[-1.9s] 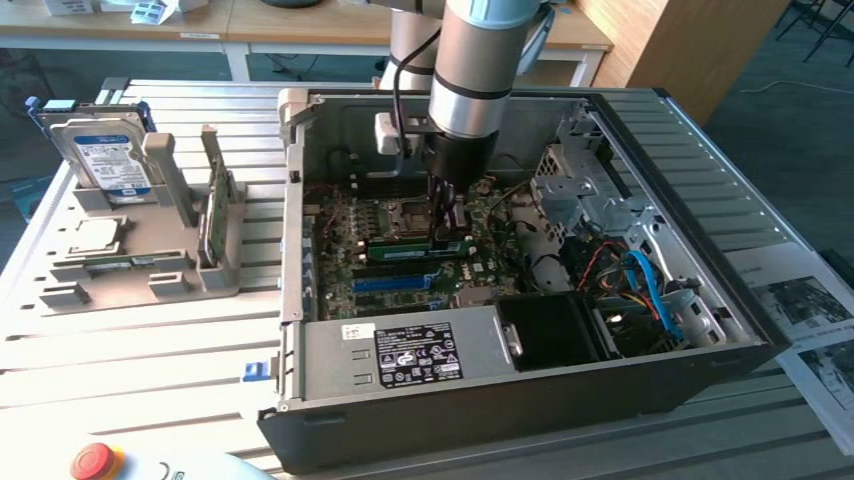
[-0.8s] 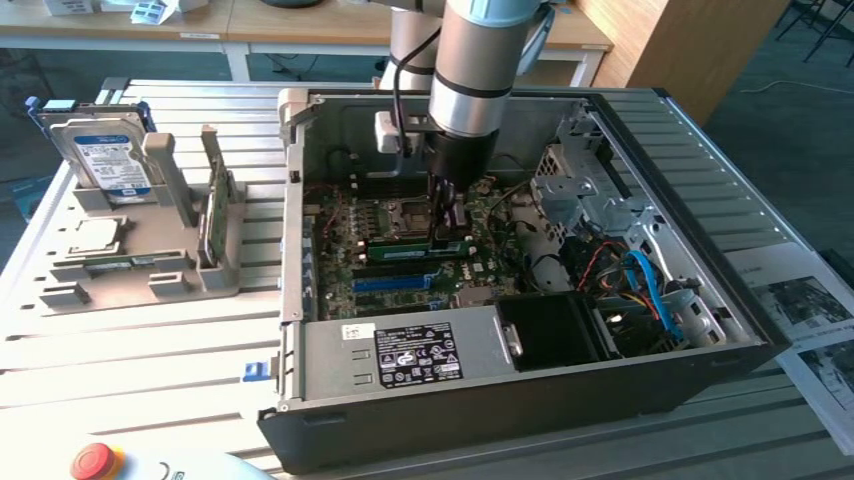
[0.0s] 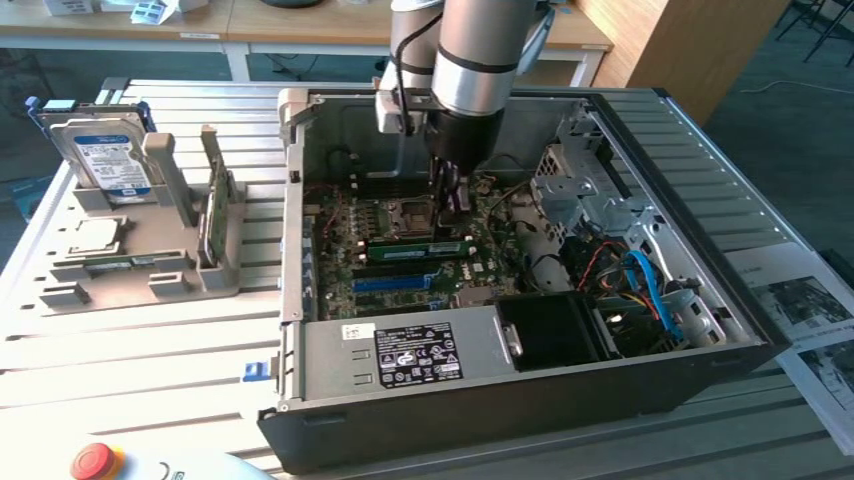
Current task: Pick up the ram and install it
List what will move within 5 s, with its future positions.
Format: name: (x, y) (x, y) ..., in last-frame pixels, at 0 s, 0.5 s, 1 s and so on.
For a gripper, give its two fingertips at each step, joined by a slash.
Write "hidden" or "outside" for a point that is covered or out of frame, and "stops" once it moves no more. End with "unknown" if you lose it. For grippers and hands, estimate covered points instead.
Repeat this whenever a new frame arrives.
gripper: (437, 228)/(439, 236) (439, 219)/(441, 228) (441, 210)/(443, 219) (443, 202)/(446, 210) (446, 193)/(448, 201) (448, 185)/(451, 194) (450, 180)/(453, 188) stops

